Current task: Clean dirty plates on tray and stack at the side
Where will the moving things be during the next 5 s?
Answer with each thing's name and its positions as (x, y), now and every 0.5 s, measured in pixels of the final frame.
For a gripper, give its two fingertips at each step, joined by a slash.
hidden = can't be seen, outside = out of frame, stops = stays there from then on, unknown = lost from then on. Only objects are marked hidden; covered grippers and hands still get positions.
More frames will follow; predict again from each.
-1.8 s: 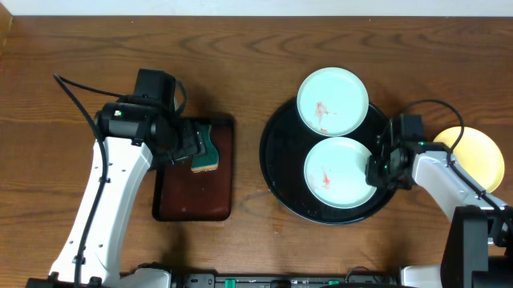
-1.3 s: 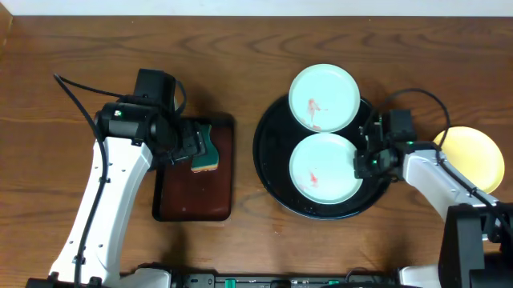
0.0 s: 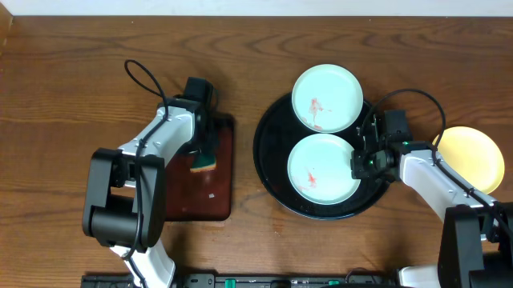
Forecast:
green and yellow sponge: (205, 154) (202, 161) (200, 172) (244, 157) (275, 152) (286, 161) (297, 170) (307, 171) (326, 177) (314, 175) (304, 172)
pale green plate: (327, 98) (327, 98) (327, 98) (327, 98) (329, 99) (333, 99) stops
robot's left gripper: (196, 148)/(201, 147) (193, 155)/(195, 155) (193, 168)/(195, 168) (210, 141)/(213, 141) (300, 149)/(302, 149) (318, 172)/(320, 172) (284, 164)/(287, 164) (305, 159)/(307, 159) (330, 171)/(333, 172) (306, 167)/(314, 168) (296, 165)/(308, 167)

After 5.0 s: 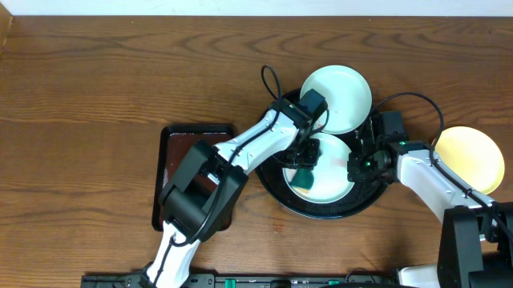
green and yellow sponge: (304, 172) (305, 171) (310, 175) (311, 177) (315, 177) (319, 177) (312, 177) (321, 178) (330, 180) (309, 176) (279, 162)
robot's left gripper: (296, 166)/(308, 167) (296, 161)/(310, 164) (300, 166)/(313, 170) (310, 168)/(312, 168) (312, 167)/(313, 168) (326, 170)/(328, 170) (291, 164)/(293, 165) (300, 161)/(302, 161) (336, 173)/(337, 174) (297, 168)/(299, 168) (281, 161)/(283, 161)

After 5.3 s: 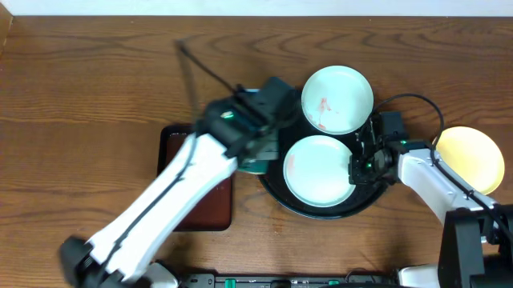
green and yellow sponge: (256, 152) (188, 160) (194, 169) stops
pale green plate: (319, 170) (331, 163) (330, 152) (328, 142) (327, 138) (326, 138) (327, 140) (331, 145) (336, 144) (393, 137) (457, 152)
robot's left gripper: (248, 144)/(250, 144) (177, 153)/(179, 152) (186, 164)/(188, 163) stops
robot's right gripper: (355, 176)/(355, 176) (370, 159)/(370, 159) (370, 142)/(370, 142) (360, 133)/(360, 133) (359, 135)/(359, 135) (359, 134)/(359, 134) (360, 134)/(360, 134) (358, 138)/(358, 138) (356, 143)/(356, 143) (433, 141)/(433, 141) (499, 184)/(499, 184)

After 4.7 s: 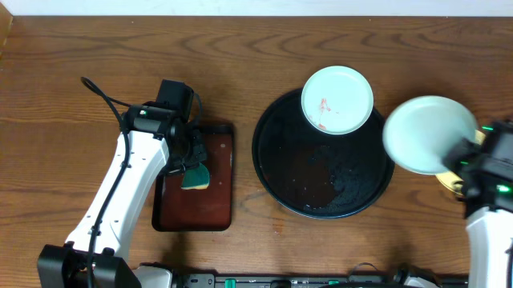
green and yellow sponge: (195, 169) (195, 169) (195, 169) (195, 169) (195, 169) (195, 170) (195, 170) (195, 170) (195, 170) (208, 164) (220, 158)
pale green plate: (430, 134) (467, 159) stops
pale green plate: (337, 100) (337, 100) (337, 100) (336, 104) (331, 127) (326, 149) (323, 153) (320, 153) (317, 153) (320, 157) (323, 161)
robot's left gripper: (187, 164)/(189, 163) (187, 164)/(189, 163) (187, 164)/(189, 163) (187, 164)/(189, 163) (187, 164)/(189, 163) (187, 164)/(189, 164) (187, 164)/(189, 164) (187, 164)/(189, 164) (187, 164)/(189, 164) (192, 165)/(193, 165) (216, 155)/(218, 155)
robot's right gripper: (475, 158)/(475, 158) (496, 178)/(503, 188) (406, 124)/(423, 132) (361, 116)/(375, 117) (365, 125)/(365, 125) (366, 162)/(367, 163) (336, 144)/(354, 147) (340, 137)/(354, 131) (352, 146)/(352, 146) (350, 164)/(364, 168) (352, 162)/(363, 163)

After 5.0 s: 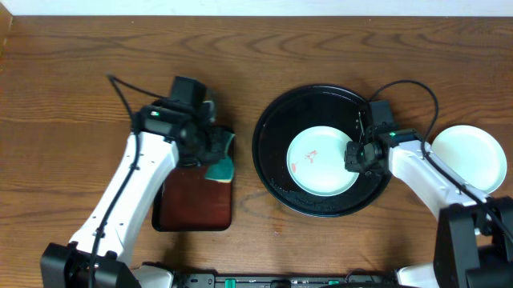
green and yellow sponge: (220, 158) (241, 157) (195, 166) (201, 176) (243, 164) (285, 152) (310, 171) (301, 172) (296, 165) (322, 170) (307, 173)
pale green plate: (323, 161) (323, 161) (323, 161) (323, 161) (320, 162) (317, 164) (311, 165) stops
robot's left gripper: (216, 155)/(218, 155) (234, 155)/(236, 155) (188, 162)/(190, 162) (195, 172)/(197, 171) (200, 141)/(202, 140) (286, 140)/(288, 141) (312, 173)/(314, 173) (285, 160)/(287, 160) (292, 157)/(294, 157) (334, 169)/(335, 169) (294, 170)/(296, 170)
robot's right gripper: (352, 162)/(363, 163) (357, 164)/(357, 164) (357, 164)/(357, 164) (357, 164)/(357, 164) (357, 164)/(357, 164) (353, 161)/(353, 161) (344, 162)/(344, 162) (343, 168)/(343, 168) stops

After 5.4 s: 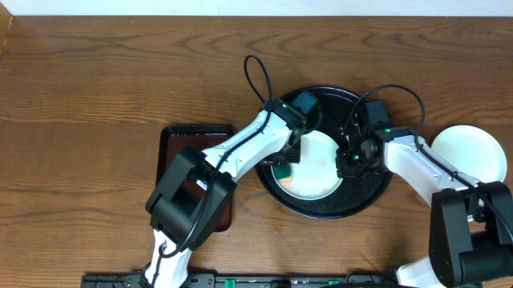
green and yellow sponge: (283, 166) (268, 158) (240, 155) (214, 169) (194, 181) stops
pale green plate: (308, 165) (306, 167) (313, 167) (327, 158) (335, 150) (327, 148) (335, 146) stops
robot's left gripper: (271, 159)/(273, 159) (266, 156)/(268, 156) (209, 136)/(211, 135) (187, 170)/(188, 170) (185, 175)/(188, 174) stops
robot's right gripper: (343, 171)/(343, 171) (341, 172)/(341, 172) (344, 169)/(344, 169) (368, 147)/(368, 147) (371, 140)/(371, 140) (357, 142)/(357, 142) (362, 140)/(362, 140) stops

